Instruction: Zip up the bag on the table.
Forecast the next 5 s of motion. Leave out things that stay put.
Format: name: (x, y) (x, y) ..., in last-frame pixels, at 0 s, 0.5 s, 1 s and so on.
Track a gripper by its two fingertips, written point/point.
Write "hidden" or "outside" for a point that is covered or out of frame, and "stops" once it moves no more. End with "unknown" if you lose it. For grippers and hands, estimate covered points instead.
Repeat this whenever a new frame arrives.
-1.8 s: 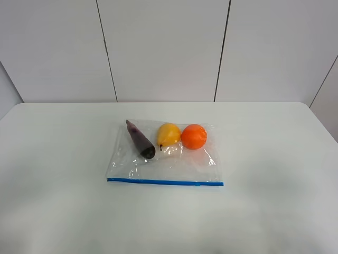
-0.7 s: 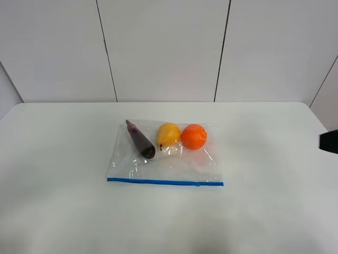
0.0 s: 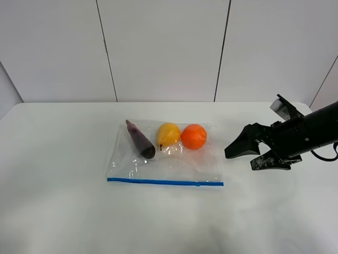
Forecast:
clear zip bag with blue zipper: (165, 153) (165, 153) (165, 153) (165, 153) (165, 153) (165, 153) (165, 153) (165, 153) (165, 153) (164, 153) (163, 145)
purple eggplant: (141, 141) (141, 141) (141, 141) (141, 141) (141, 141) (141, 141) (141, 141) (141, 141) (141, 140) (141, 140) (145, 135)
right gripper: (226, 153)/(251, 165) (231, 158)/(252, 173) (224, 167)/(242, 184) (215, 170)/(233, 185) (206, 173)/(225, 185) (201, 175)/(218, 189) (200, 174)/(216, 188) (203, 177)/(214, 187) (208, 183)/(212, 188) (207, 184)/(209, 188) (205, 167)/(207, 171)

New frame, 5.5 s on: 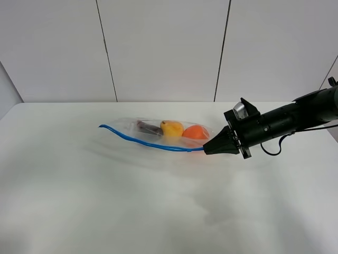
left gripper: outside (57, 99)/(55, 106) (132, 99)/(138, 115) (164, 120)/(179, 146) (176, 131)/(187, 159) (184, 133)/(193, 164) (191, 134)/(199, 168) (193, 131)/(199, 162) (195, 128)/(199, 157) (194, 128)/(198, 151) (192, 128)/(195, 143)
right gripper: (203, 148)/(205, 152) (204, 148)/(206, 153) (204, 149)/(206, 153) (205, 149)/(206, 154) (205, 149)/(207, 154) (206, 148)/(207, 153) (206, 147)/(207, 151) (205, 142)/(206, 146) (203, 136)/(205, 141) stops

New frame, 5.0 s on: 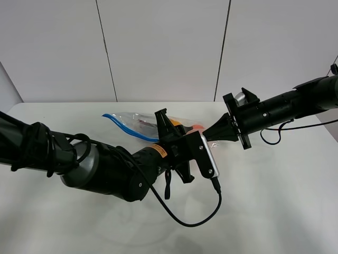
clear zip bag with blue zipper: (164, 131) (164, 131) (168, 127) (172, 124) (174, 122) (176, 123) (177, 123) (177, 123) (178, 127) stops
purple eggplant: (152, 129) (152, 129) (156, 127) (160, 124) (162, 120) (164, 119) (163, 120) (162, 120) (163, 124) stops
yellow pear: (174, 130) (174, 130) (177, 130) (180, 129) (178, 128) (180, 128) (180, 128) (180, 128) (181, 131) stops
round orange fruit: (196, 137) (197, 137) (199, 139) (200, 141) (197, 141) (200, 140) (201, 139) (200, 139) (204, 141) stops
left gripper: (192, 129)/(194, 143) (190, 134)/(191, 138) (181, 125)/(183, 129) (169, 116)/(170, 118) (155, 101)/(156, 104) (143, 94)/(144, 97) (131, 88)/(132, 91) (127, 85)/(128, 89) (118, 80)/(126, 99) (99, 82)/(115, 104) (78, 90)/(98, 102)
right gripper: (203, 134)/(204, 138) (202, 133)/(204, 137) (202, 126)/(203, 130) (201, 120)/(203, 124) (202, 121)/(204, 125) (203, 123)/(205, 128) (204, 124)/(206, 129) (205, 122)/(207, 127) (207, 127)/(210, 132) (209, 130)/(212, 135) (208, 129)/(211, 134)

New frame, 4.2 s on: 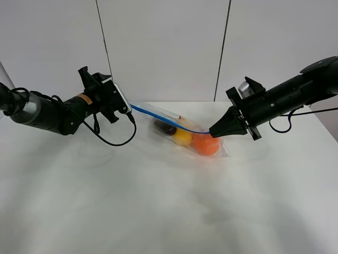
left gripper: (111, 77)/(125, 106) (91, 85)/(108, 103) (70, 93)/(92, 101) (53, 106)/(77, 107) (33, 106)/(61, 108) (17, 114)/(45, 116) outside outside outside outside outside
right gripper: (209, 130)/(212, 135) (209, 129)/(211, 135) (208, 129)/(211, 134) (208, 128)/(211, 133) (208, 128)/(211, 133) (208, 128)/(211, 133) (208, 128)/(211, 133) (205, 130)/(209, 136) (203, 133)/(209, 139) (226, 119)/(244, 121) (249, 105)/(280, 103)

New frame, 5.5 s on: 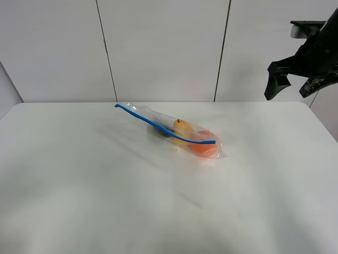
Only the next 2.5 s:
right gripper: (267, 99)/(302, 96) (302, 138)/(337, 140) (318, 205)/(337, 211) (328, 211)/(337, 217) outside outside

